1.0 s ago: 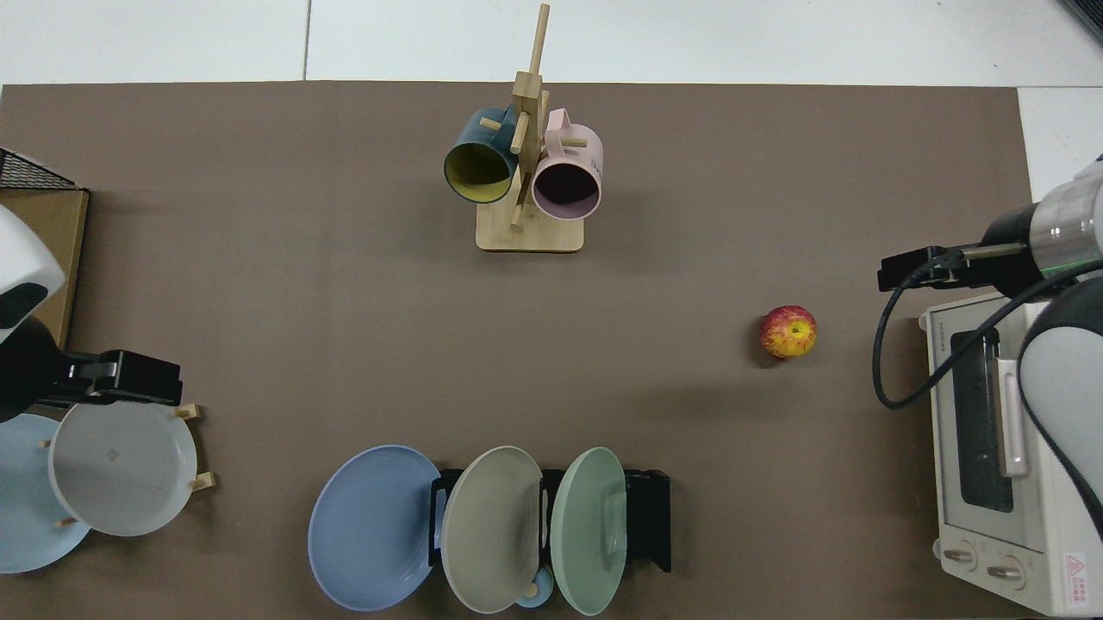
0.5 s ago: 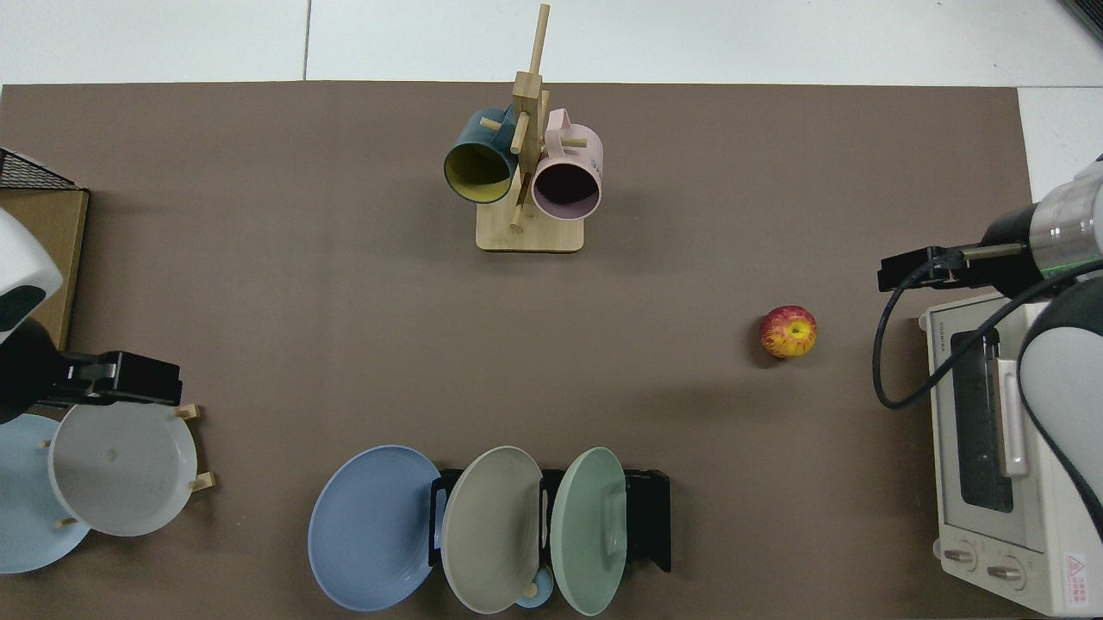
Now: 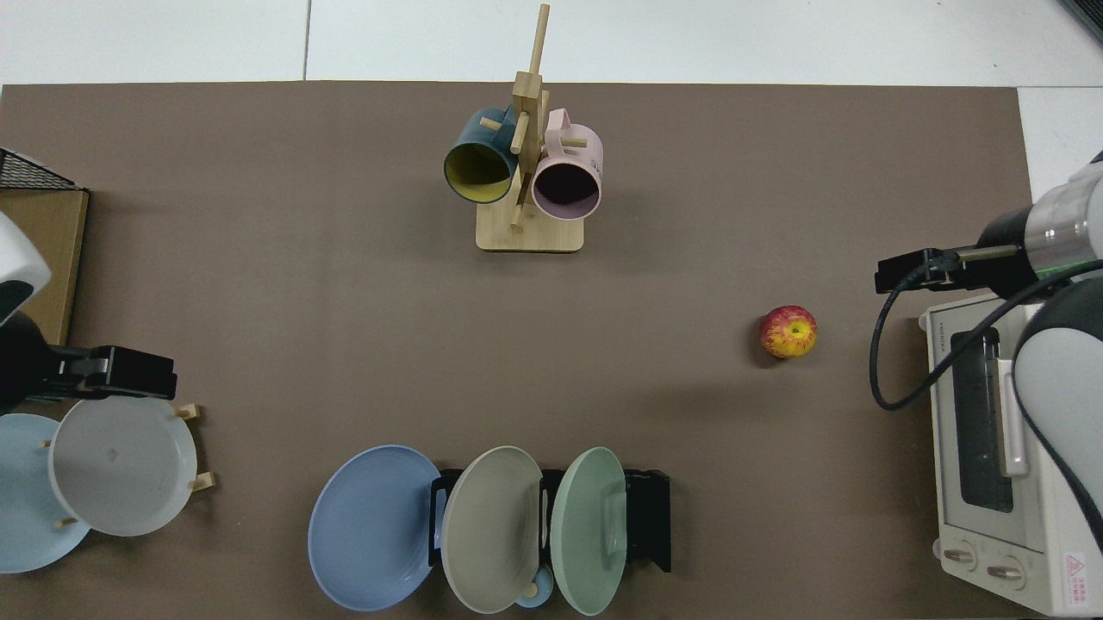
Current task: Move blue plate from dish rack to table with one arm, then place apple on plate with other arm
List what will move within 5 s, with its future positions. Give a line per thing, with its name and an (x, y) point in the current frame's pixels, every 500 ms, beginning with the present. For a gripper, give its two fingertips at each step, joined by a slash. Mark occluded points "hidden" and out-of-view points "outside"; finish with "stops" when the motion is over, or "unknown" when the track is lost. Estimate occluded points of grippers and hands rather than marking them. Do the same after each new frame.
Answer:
blue plate: (376, 527) (376, 527) (376, 527) (376, 527) (376, 527) (376, 527) (380, 530) (360, 504) (356, 447) (399, 362) (484, 328)
red-yellow apple: (788, 331) (788, 331) (788, 331) (788, 331) (788, 331) (788, 331) (788, 331) (794, 322) (816, 302) (845, 289) (864, 284)
robot's left gripper: (165, 388)/(59, 391) (169, 365)/(62, 368) (239, 393)/(140, 393) (323, 457)/(239, 455) (360, 488)/(285, 486) (370, 512)/(311, 510) (352, 517)/(339, 516) (328, 496)/(315, 495) (299, 437)/(285, 437) (334, 338)/(323, 341) (447, 320)/(438, 323)
robot's right gripper: (965, 281)/(881, 285) (938, 274)/(856, 276) (873, 249)/(800, 253) (848, 287)/(782, 289) (834, 317)/(771, 318) (822, 331)/(762, 331) (813, 336)/(756, 336) (805, 329)/(761, 328) (835, 301)/(786, 300) (860, 297)/(807, 296) (880, 289)/(823, 288)

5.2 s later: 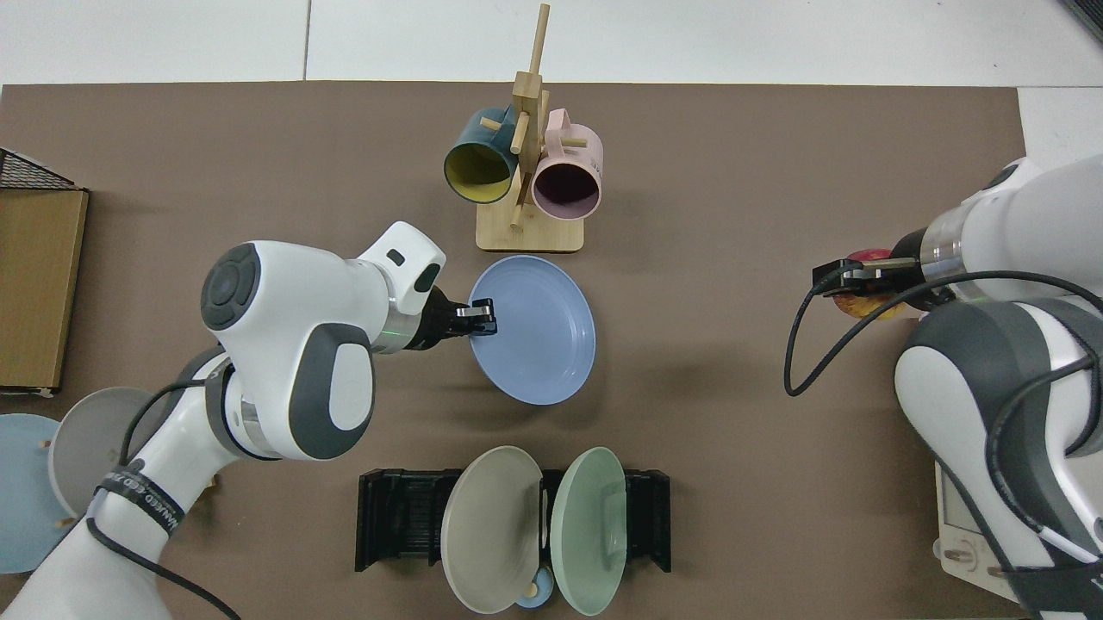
blue plate: (533, 329) (578, 349) stops
red-yellow apple: (869, 284) (870, 286) (861, 289) (813, 300) (676, 324) (590, 329) (581, 335) stops
robot's left gripper: (490, 324)/(481, 326) (538, 340)/(527, 341) (526, 342)/(511, 343) (436, 330)/(417, 330) (307, 315)/(238, 311) (258, 320)/(160, 310) (251, 309)/(153, 299) (236, 305)/(137, 297) (234, 305)/(135, 297) (208, 301)/(108, 297) (200, 300)/(100, 297)
robot's right gripper: (882, 290)/(825, 289) (881, 292)/(824, 291) (879, 294)/(823, 294) (831, 306)/(774, 305) (696, 331)/(642, 324) (607, 332)/(560, 321) (608, 343)/(564, 333) (612, 356)/(555, 341) (633, 332)/(568, 314) (785, 252)/(714, 248) (925, 238)/(849, 241)

